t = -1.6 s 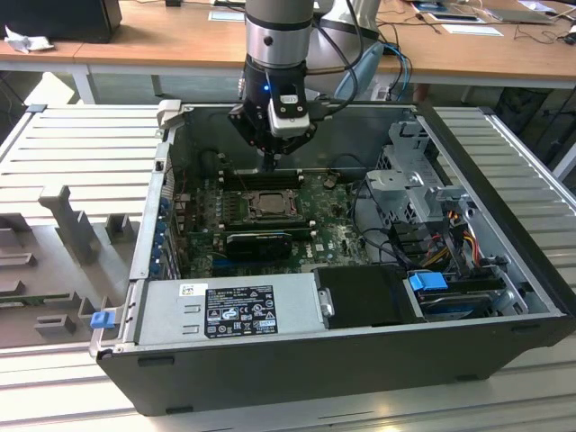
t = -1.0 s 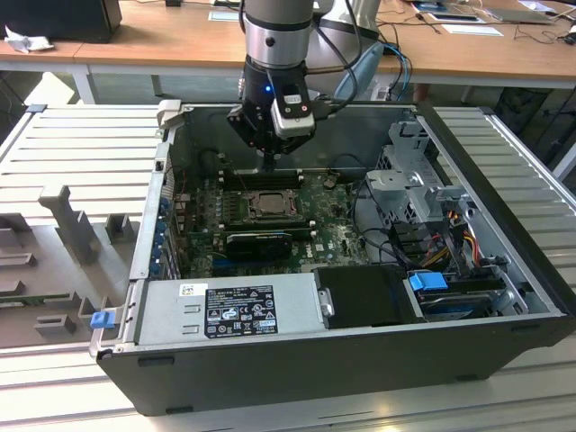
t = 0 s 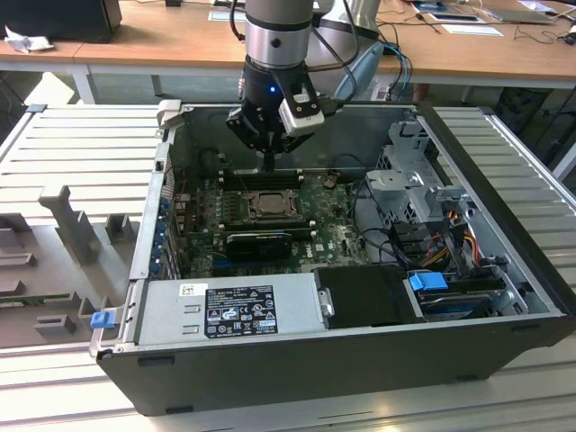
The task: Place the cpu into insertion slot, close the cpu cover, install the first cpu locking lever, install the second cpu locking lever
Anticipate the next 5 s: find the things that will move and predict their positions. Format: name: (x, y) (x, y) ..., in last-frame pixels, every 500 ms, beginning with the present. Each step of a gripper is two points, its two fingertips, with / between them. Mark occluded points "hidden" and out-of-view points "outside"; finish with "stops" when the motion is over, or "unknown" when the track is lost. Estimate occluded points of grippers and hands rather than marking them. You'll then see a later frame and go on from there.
gripper: (269, 171)/(269, 171) (269, 171)/(269, 171) (270, 172)/(269, 172) (270, 173)/(269, 173) (269, 173)/(268, 173) (262, 173)/(262, 174) (258, 174)/(258, 174) (255, 174)/(255, 174) (248, 176)/(248, 176) (247, 177)/(246, 177) (243, 177)/(242, 177)

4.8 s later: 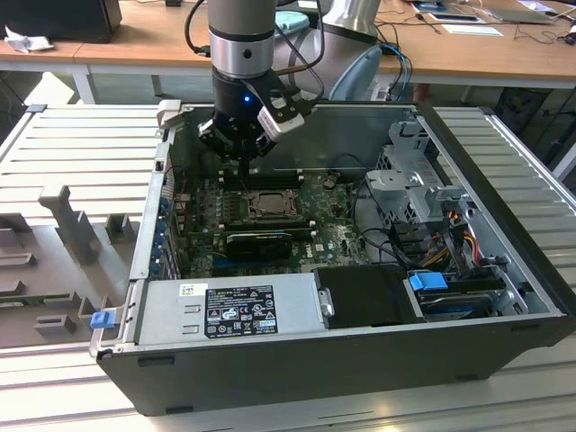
gripper: (244, 177)/(243, 177) (241, 177)/(240, 177) (237, 178)/(237, 178) (229, 179)/(228, 179) (227, 178)/(227, 178) (227, 176)/(226, 176) (226, 172)/(226, 172) (227, 171)/(227, 171) (230, 171)/(230, 171) (234, 171)/(233, 171) (236, 171)/(236, 171)

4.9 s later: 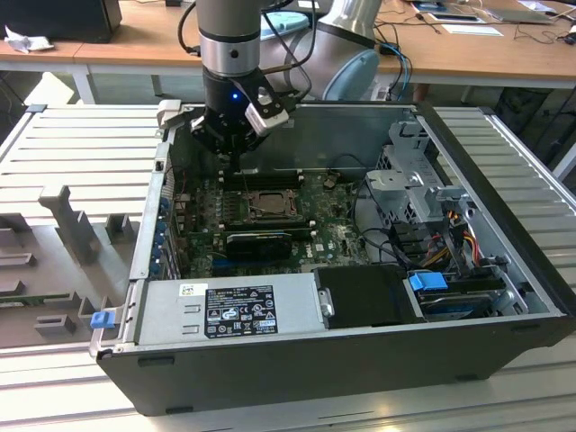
metal cpu locking lever: (246, 183) (247, 183) (248, 183) (249, 183) (259, 183) (266, 183) stops
gripper: (236, 171)/(235, 171) (239, 171)/(239, 171) (243, 171)/(242, 171) (246, 171)/(246, 171) (249, 171)/(248, 171) (254, 174)/(253, 174) (254, 173)/(254, 173) (256, 177)/(256, 178) (261, 179)/(261, 179) (265, 178)/(265, 178) (267, 179)/(267, 179)

